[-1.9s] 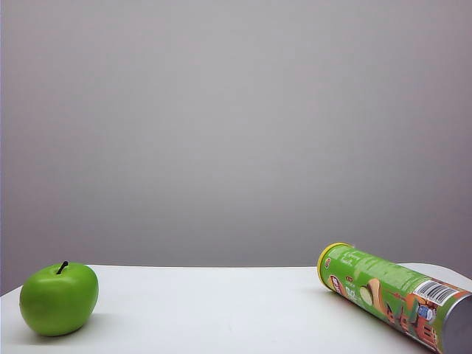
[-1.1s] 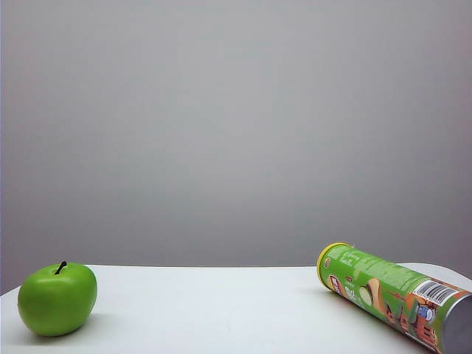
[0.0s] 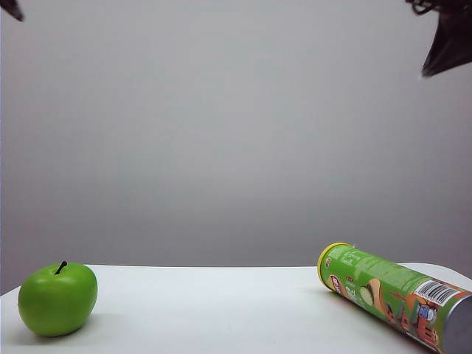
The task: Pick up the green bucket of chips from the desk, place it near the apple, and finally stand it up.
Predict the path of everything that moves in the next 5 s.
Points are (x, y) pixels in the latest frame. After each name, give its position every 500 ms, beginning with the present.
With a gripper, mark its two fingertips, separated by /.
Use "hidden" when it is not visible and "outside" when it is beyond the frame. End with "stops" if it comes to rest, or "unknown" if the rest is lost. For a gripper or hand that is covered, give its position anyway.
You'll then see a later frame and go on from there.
green chips can with yellow lid: (399, 294) (399, 294) (399, 294) (399, 294) (399, 294) (403, 293) (366, 280) (274, 230) (207, 183) (167, 171) (155, 200)
robot's left gripper: outside/(25, 20) outside/(14, 112) (13, 130)/(68, 111) (15, 129)/(70, 110) (16, 129)/(70, 109) (20, 126)/(73, 107) (24, 123)/(77, 105) (30, 117)/(81, 100) (51, 103)/(98, 85) (43, 112)/(87, 91) (46, 98)/(86, 73)
robot's right gripper: (418, 70)/(418, 70) (373, 165)/(413, 180) (366, 231)/(412, 235) (362, 286)/(408, 288) (360, 301)/(407, 298) (364, 296)/(399, 294) (339, 276)/(371, 280) (257, 222)/(284, 240) (184, 152)/(207, 164) (118, 164)/(146, 170) (131, 195)/(159, 197)

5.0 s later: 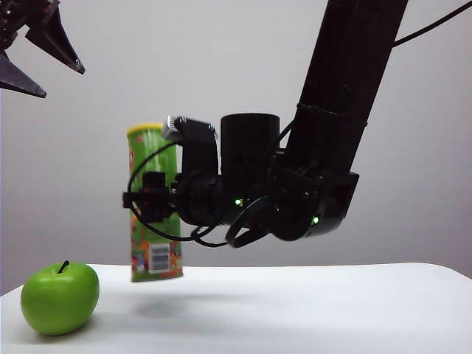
green chips can with yellow lid: (155, 203) (149, 213) (152, 229) (159, 227) (157, 225) (163, 229) (165, 228) (164, 237) (160, 238) stops
robot's left gripper: (47, 97)/(87, 72) (50, 96)/(89, 70) (52, 96)/(90, 69) (54, 95)/(92, 67) (55, 93)/(92, 65) (56, 92)/(93, 65) (58, 99)/(95, 71) (61, 98)/(97, 68) stops
robot's right gripper: (130, 192)/(157, 194) (123, 190)/(154, 192) (125, 216)/(158, 219) (135, 215)/(167, 219) (128, 214)/(160, 213) (138, 214)/(169, 214) (134, 216)/(175, 217) (121, 210)/(179, 213) (109, 217)/(171, 218) (119, 205)/(181, 210) (122, 200)/(188, 206)

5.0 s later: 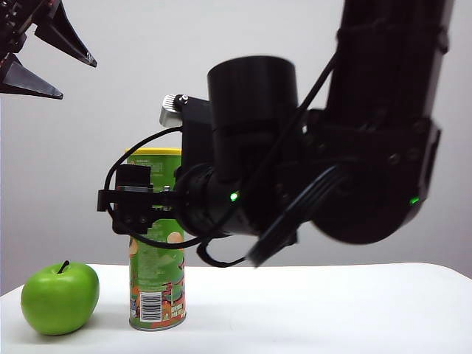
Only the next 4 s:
robot's left gripper: (64, 99)/(99, 66) (33, 56)/(73, 24) outside outside outside outside outside outside outside
robot's right gripper: (122, 200)/(188, 206) (159, 95)/(226, 110) outside/(402, 1) outside outside outside outside outside outside

